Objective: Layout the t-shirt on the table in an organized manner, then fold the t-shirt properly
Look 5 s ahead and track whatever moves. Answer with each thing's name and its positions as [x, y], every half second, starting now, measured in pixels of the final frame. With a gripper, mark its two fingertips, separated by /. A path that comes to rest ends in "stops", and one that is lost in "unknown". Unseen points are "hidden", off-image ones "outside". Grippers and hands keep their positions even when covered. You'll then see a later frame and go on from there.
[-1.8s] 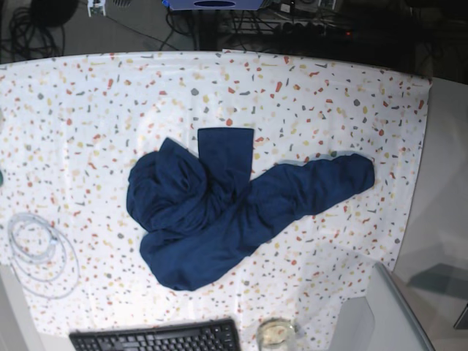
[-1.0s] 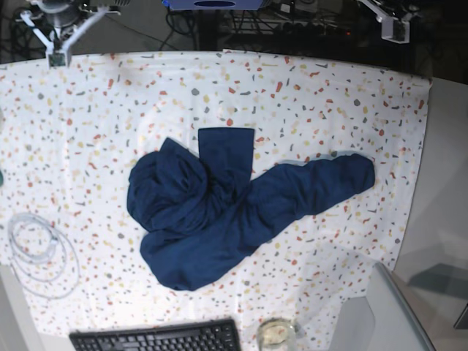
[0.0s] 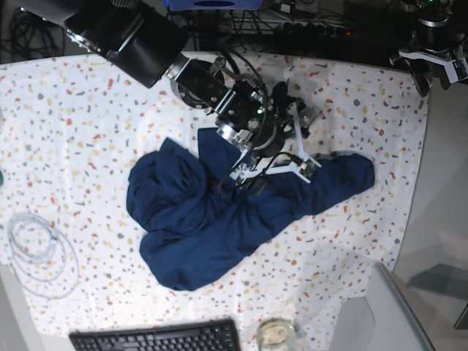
navy blue t-shirt: [225, 207] [225, 207] [225, 207] [225, 207] [225, 207] [221, 209] [196, 214] [179, 208] [176, 205] [173, 203] [173, 203]
robot's left gripper: [441, 86]/[422, 93] [423, 96]/[403, 101] [401, 154]/[382, 162] [391, 173]/[371, 181] [388, 163]/[352, 180] [330, 188]/[329, 189] [170, 285]/[168, 284] [10, 163]/[9, 161] [43, 169]/[10, 121] [132, 200]/[115, 191] [158, 181]/[158, 181]
robot's right gripper: [305, 141]/[274, 179] [290, 158]/[262, 187] [277, 147]/[239, 174] [242, 134]/[202, 158] [236, 119]/[197, 143] [225, 114]/[186, 139] [160, 109]/[119, 120] [68, 98]/[31, 91] [69, 95]/[33, 85] [61, 116]/[33, 108] [63, 154]/[62, 154]

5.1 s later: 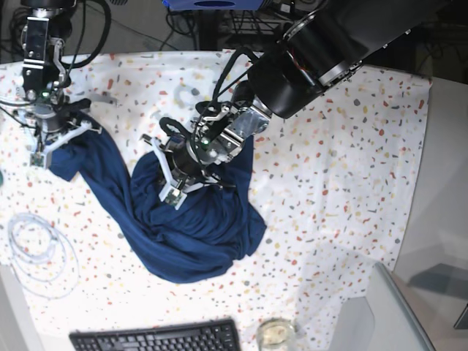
navy blue t-shirt: [173, 203] [211, 197] [240, 178] [235, 177] [235, 177] [235, 176] [235, 176] [224, 172] [214, 167] stops
robot's left gripper: [165, 178]/[165, 178] [258, 170]/[258, 170] [302, 163]/[302, 163] [379, 113]/[379, 113] [406, 94]/[406, 94] [393, 98]/[393, 98] [362, 99]/[362, 99] [260, 132]/[260, 132] [280, 134]/[280, 134] [341, 133]/[300, 137] [300, 140]/[299, 140]
robot's right gripper: [61, 148]/[61, 148] [47, 139]/[46, 139] [66, 173]/[65, 173] [190, 169]/[154, 182] [215, 142]/[175, 161] [195, 143]/[171, 154] [137, 147]/[136, 147] [97, 155]/[96, 155] stops

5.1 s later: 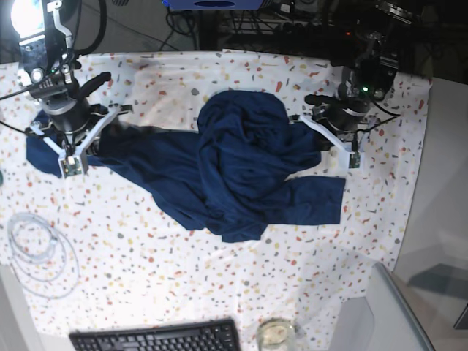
navy blue t-shirt: [211, 165] [234, 171] [222, 211] [215, 208] [216, 189] [217, 181] [205, 195] [202, 193] [202, 193] [202, 193] [199, 189]
robot's left gripper: [312, 146]/[311, 146] [390, 207]/[389, 207] [393, 299]/[392, 300] [386, 245]/[385, 245] [417, 160]/[417, 160] [424, 193]/[423, 193] [404, 195]/[404, 196] [399, 178]/[398, 178] [401, 159]/[400, 159] [402, 160]/[401, 160] [402, 154]/[401, 154]
robot's right gripper: [94, 156]/[93, 156] [82, 201]/[81, 201] [54, 287]/[53, 287] [51, 229]/[50, 229] [42, 164]/[41, 164] [31, 249]/[30, 249] [71, 277]/[63, 276] [186, 207]/[155, 220] [211, 207]/[182, 220] [224, 189]/[215, 194] [182, 155]/[181, 156]

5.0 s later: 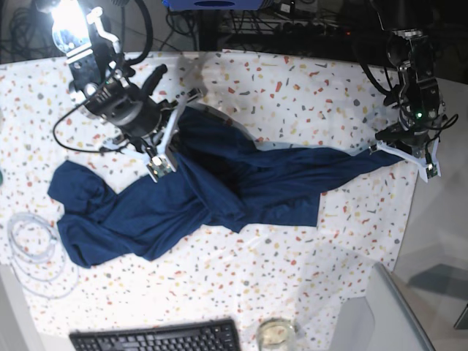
navy blue t-shirt: [199, 189] [193, 221] [188, 253] [172, 293] [171, 278] [205, 213] [205, 200] [206, 187] [206, 183] stops
robot's left gripper: [402, 154]/[401, 154] [407, 181]/[406, 181] [378, 287]/[377, 288] outside [370, 306]/[369, 306] [380, 158]/[379, 158] [368, 129]/[367, 129] [369, 109]/[355, 112] [377, 134]/[338, 145] [361, 108]/[341, 116] [355, 104]/[355, 104]
robot's right gripper: [182, 155]/[181, 156] [75, 164]/[74, 164] [12, 298]/[10, 299] outside [27, 316]/[26, 317] [72, 151]/[71, 152] [80, 126]/[79, 126] [81, 121]/[80, 121] [81, 111]/[80, 111] [80, 111]/[79, 111] [73, 122]/[73, 122]

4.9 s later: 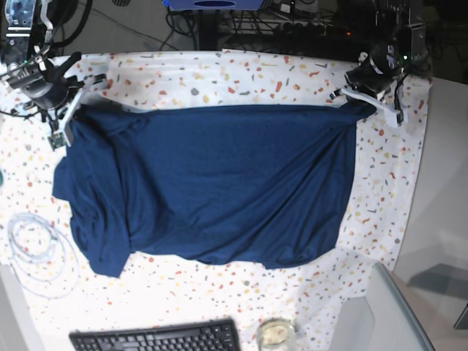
robot's left gripper: [350, 102]/[350, 102] [369, 127]/[369, 127] [422, 113]/[422, 113] [317, 105]/[315, 105] [355, 101]/[324, 101] [364, 99]/[349, 100] [371, 105]/[343, 105] [353, 106]/[332, 105] [346, 99]/[343, 99] [355, 124]/[354, 124] [359, 134]/[344, 135]
robot's right gripper: [76, 121]/[75, 122] [47, 128]/[46, 128] stops

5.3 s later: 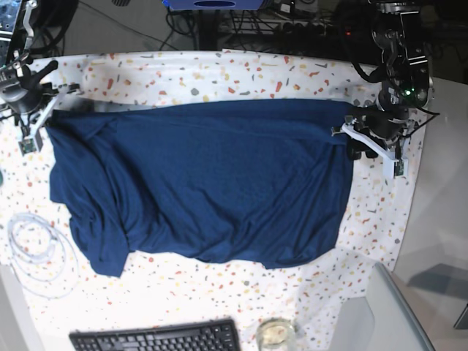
navy blue t-shirt: [205, 180] [205, 180] [205, 180] [205, 180] [205, 180] [205, 179] [206, 178] [207, 174] [206, 168] [206, 165] [206, 163]
robot's left gripper: [363, 155]/[348, 156] [379, 119]/[365, 123] [367, 126]/[353, 129] [369, 123]/[339, 128] [362, 129]/[343, 132] [353, 122]/[353, 122] [351, 100]/[350, 100] [350, 73]/[349, 73] [350, 78]/[350, 78] [353, 68]/[352, 68] [365, 62]/[345, 61]
robot's right gripper: [47, 128]/[46, 128] [47, 128]/[46, 128] [47, 128]/[46, 128] [47, 128]/[46, 128] [47, 130]/[46, 130] [47, 130]/[46, 131] [47, 130]/[46, 130] [46, 128]/[45, 128] [48, 116]/[47, 116] [49, 113]/[48, 114] [54, 111]/[53, 112]

